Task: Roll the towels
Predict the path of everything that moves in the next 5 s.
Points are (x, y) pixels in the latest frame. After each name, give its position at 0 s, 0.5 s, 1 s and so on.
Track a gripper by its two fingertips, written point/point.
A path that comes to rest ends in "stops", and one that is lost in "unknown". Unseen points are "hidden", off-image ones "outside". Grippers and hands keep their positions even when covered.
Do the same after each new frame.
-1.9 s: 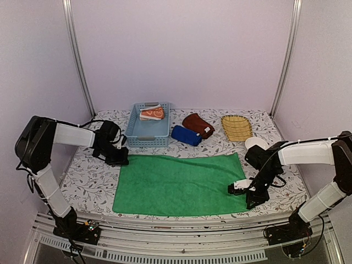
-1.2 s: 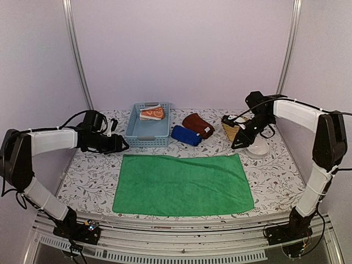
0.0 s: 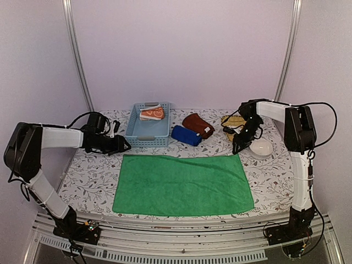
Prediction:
green towel: (183, 185) (183, 185) (182, 183) (182, 183) (182, 183) (182, 182) (182, 175) (182, 173) (181, 174) (181, 177) (181, 179)
robot's left gripper: (123, 149)/(130, 147) (121, 148)/(129, 146) (116, 153)/(122, 151) (120, 154)/(126, 152) (124, 155)/(129, 153) (125, 155)/(126, 154) (122, 145)/(122, 145) (120, 141)/(120, 141) (118, 144)/(118, 144) (116, 150)/(116, 150) (117, 157)/(117, 157)
robot's right gripper: (235, 153)/(237, 152) (236, 153)/(236, 153) (235, 148)/(235, 148) (234, 148)/(234, 148) (234, 148)/(234, 147) (233, 147)/(234, 147) (237, 141)/(237, 141) (235, 139)/(235, 139) (238, 139)/(238, 139) (241, 147)/(241, 146) (244, 147)/(244, 146)

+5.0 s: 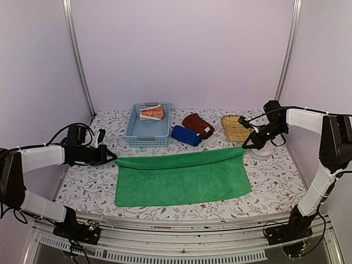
green towel: (181, 179) (181, 178) (182, 180) (182, 182) (182, 184) (182, 186) stops
robot's left gripper: (116, 157)/(116, 157) (122, 150)/(122, 150) (120, 155)/(120, 155) (118, 153)/(118, 153) (118, 158)/(118, 158) (118, 171)/(118, 171) (117, 176)/(117, 176) (116, 178)/(116, 178) (117, 185)/(117, 185) (116, 190)/(116, 190) (117, 191)/(117, 191)
robot's right gripper: (244, 146)/(244, 146) (246, 148)/(246, 148) (246, 156)/(246, 155) (246, 161)/(247, 161) (248, 166)/(248, 165) (249, 172)/(249, 172) (250, 177)/(250, 177) (252, 182)/(253, 182) (252, 186)/(252, 186) (253, 189)/(253, 188) (253, 189)/(253, 189)

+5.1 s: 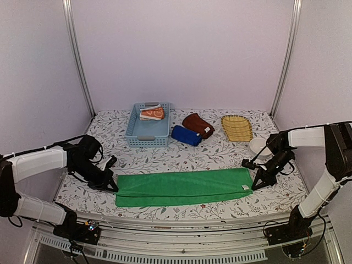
green towel: (183, 188) (184, 189) (184, 189) (183, 187) (179, 178) (176, 177) stops
robot's left gripper: (117, 192)/(117, 192) (114, 198)/(118, 197) (122, 170)/(124, 170) (127, 180)/(127, 180) (123, 175)/(123, 175) (113, 162)/(113, 162) (114, 168)/(114, 168) (116, 159)/(116, 159) (123, 185)/(123, 185) (121, 187)/(121, 187) (119, 151)/(120, 150)
robot's right gripper: (254, 189)/(254, 188) (256, 192)/(256, 188) (250, 164)/(251, 160) (239, 171)/(241, 169) (236, 165)/(238, 163) (224, 149)/(227, 147) (229, 156)/(229, 155) (231, 157)/(234, 153) (237, 175)/(237, 175) (237, 180)/(238, 179) (233, 147)/(241, 137)

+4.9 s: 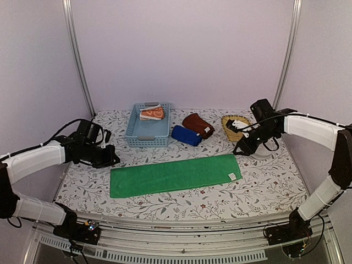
green towel: (175, 176) (175, 176) (175, 176) (176, 176) (179, 174) (180, 173) (178, 173) (172, 175) (166, 176) (162, 177) (161, 177)
robot's left gripper: (120, 161)/(120, 161) (116, 125)/(122, 125) (126, 162)/(129, 162) (126, 163)/(129, 163) (123, 164)/(126, 164) (123, 174)/(127, 174) (123, 180)/(127, 180) (124, 182)/(128, 182) (125, 182)/(129, 182) (119, 184)/(123, 183) (122, 188)/(122, 188)
robot's right gripper: (234, 153)/(239, 147) (231, 154)/(236, 151) (233, 165)/(239, 162) (232, 166)/(238, 163) (236, 161)/(237, 161) (235, 145)/(235, 145) (220, 154)/(220, 154) (196, 158)/(196, 158) (171, 165)/(171, 166) (155, 166)/(155, 166) (143, 172)/(143, 172)

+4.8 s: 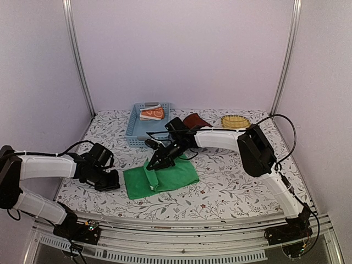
robot's left gripper: (119, 187)/(120, 187) (124, 187)/(124, 187) (126, 186)/(126, 186) (126, 186)/(126, 186) (118, 181)/(119, 181) (140, 167)/(142, 167) (148, 172)/(150, 171) (145, 175)/(147, 175) (121, 161)/(123, 161) (125, 177)/(125, 177) (136, 165)/(136, 165)
robot's right gripper: (148, 170)/(148, 170) (140, 172)/(140, 172) (137, 172)/(138, 172) (135, 175)/(135, 176) (138, 172)/(141, 175) (165, 148)/(165, 148) (173, 170)/(173, 170) (174, 172)/(174, 172) (174, 171)/(174, 171) (174, 171)/(174, 171) (176, 165)/(176, 165)

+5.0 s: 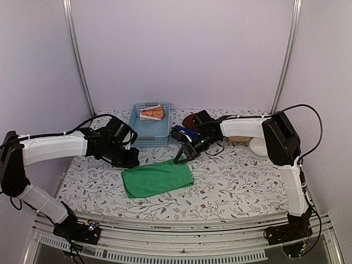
green towel: (157, 178) (158, 178) (159, 177) (169, 179) (174, 179) (186, 179) (193, 180) stops
robot's left gripper: (138, 165)/(138, 165) (133, 195)/(133, 195) (134, 189)/(134, 189) (144, 157)/(147, 157) (159, 161)/(161, 161) (203, 162)/(205, 163) (197, 167)/(198, 169) (190, 202)/(190, 202) (187, 206)/(187, 206) (186, 210)/(187, 210) (175, 164)/(186, 181)
robot's right gripper: (175, 162)/(176, 162) (175, 156)/(176, 156) (186, 159)/(186, 160) (205, 172)/(206, 171) (219, 144)/(221, 141) (226, 142)/(228, 138) (222, 131)/(226, 124) (198, 150)/(199, 149) (197, 160)/(197, 160) (197, 159)/(198, 159) (211, 126)/(213, 121)

